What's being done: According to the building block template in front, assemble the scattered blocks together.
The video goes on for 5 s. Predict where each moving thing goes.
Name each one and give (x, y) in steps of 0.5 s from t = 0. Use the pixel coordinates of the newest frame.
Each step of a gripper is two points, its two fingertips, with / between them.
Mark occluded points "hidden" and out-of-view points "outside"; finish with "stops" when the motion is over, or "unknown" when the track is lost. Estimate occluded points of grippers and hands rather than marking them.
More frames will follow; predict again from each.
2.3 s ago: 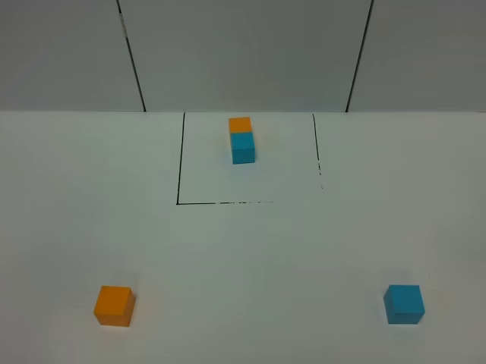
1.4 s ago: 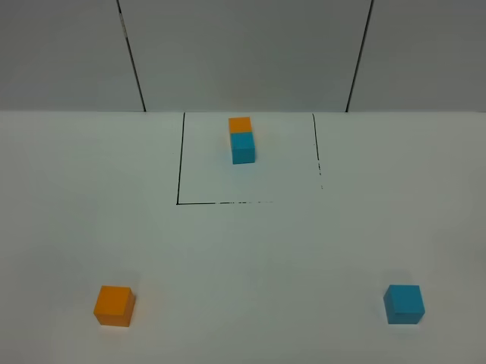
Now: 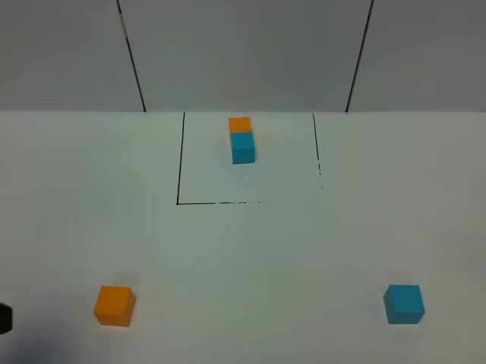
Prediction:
orange cube: (115, 306) (115, 306) (115, 306) (115, 306) (115, 306) (115, 306) (115, 306) (116, 307) (120, 298) (141, 252) (207, 237)
left gripper: (0, 335)/(6, 330) (2, 314)/(52, 309) (21, 306)/(90, 305) (46, 303)/(111, 302) (66, 302)/(129, 303) (83, 303)/(144, 306) (87, 309)/(149, 313) (91, 312)/(148, 316) (102, 304)/(138, 310) (127, 253)/(156, 268) (199, 237)/(215, 257)

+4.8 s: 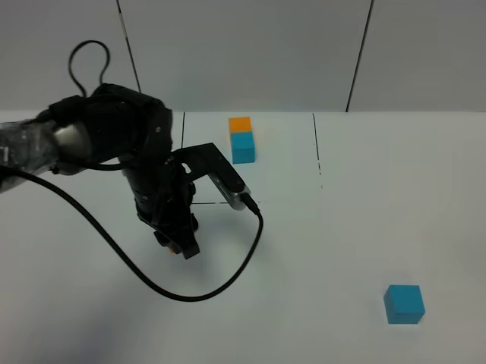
orange cube: (178, 237) (237, 237) (265, 242) (268, 249) (267, 252) stops
left gripper: (169, 240)/(191, 256) (233, 235)/(240, 258) (263, 237)/(264, 264) (267, 243)/(266, 273) (267, 241)/(268, 273) (267, 234)/(276, 263) outside outside outside outside outside

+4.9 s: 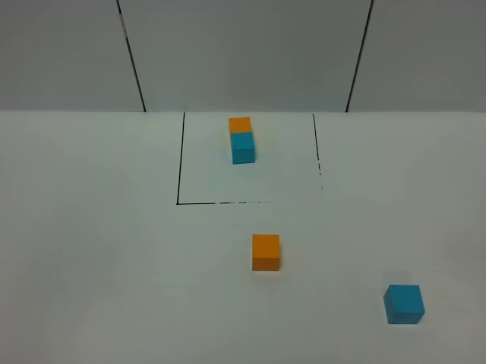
blue cube: (404, 304) (404, 304) (404, 304) (404, 304) (404, 304) (404, 304) (404, 304) (404, 304) (404, 304) (406, 304) (407, 293)
right gripper: outside outside outside outside outside outside (362, 304)/(440, 306) (368, 314)/(444, 309) (371, 320)/(445, 314) (384, 320)/(440, 315) (392, 310)/(432, 297)

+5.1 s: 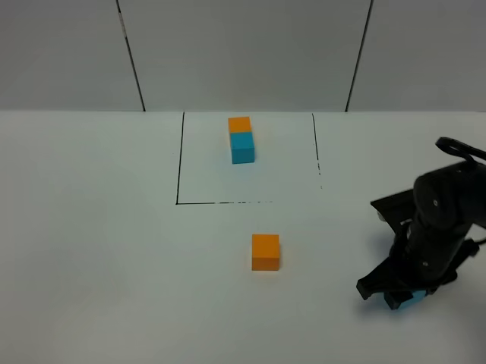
blue cube: (407, 290) (356, 250) (330, 250) (304, 251) (299, 253) (296, 254) (290, 255) stops
right gripper: (393, 306)/(430, 292) (363, 286)/(360, 252) (337, 284)/(335, 250) (311, 282)/(310, 248) (305, 285)/(304, 249) (302, 286)/(301, 250) (298, 287)/(297, 251) (300, 287)/(297, 251) (294, 278)/(289, 245) (277, 253)/(268, 230) (351, 225)/(341, 200)

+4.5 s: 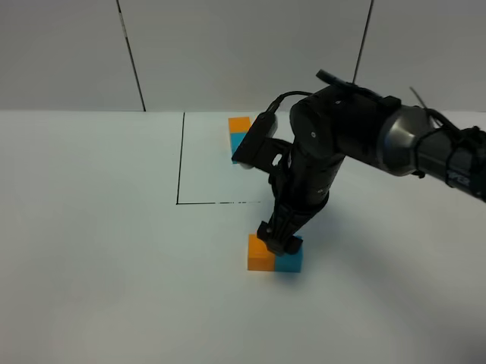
right gripper: (276, 253)/(267, 230) (355, 224)/(344, 199) (433, 195)/(421, 168) (426, 206)/(411, 181) (360, 229)/(346, 208) (300, 264)/(291, 236) (281, 281)/(277, 241) (270, 287)/(270, 240) (267, 290)/(268, 239) (267, 293)/(270, 245) (261, 274)/(276, 240)

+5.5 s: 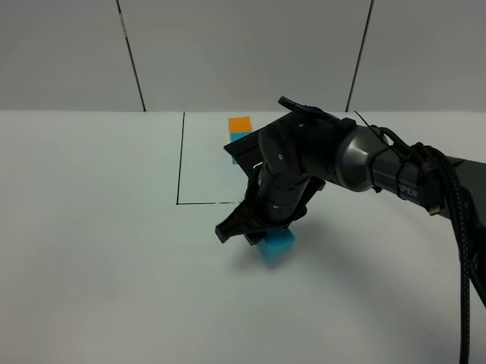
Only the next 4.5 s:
orange cube: (263, 227) (257, 223) (260, 239) stops
blue cube: (275, 243) (254, 243) (259, 261) (261, 264) stops
right gripper: (251, 242)/(284, 224) (236, 235)/(276, 235) (241, 253)/(279, 251) (244, 258)/(280, 256) (246, 261)/(281, 259) (264, 240)/(309, 243) (293, 205)/(354, 215) (316, 177)/(390, 193) outside outside

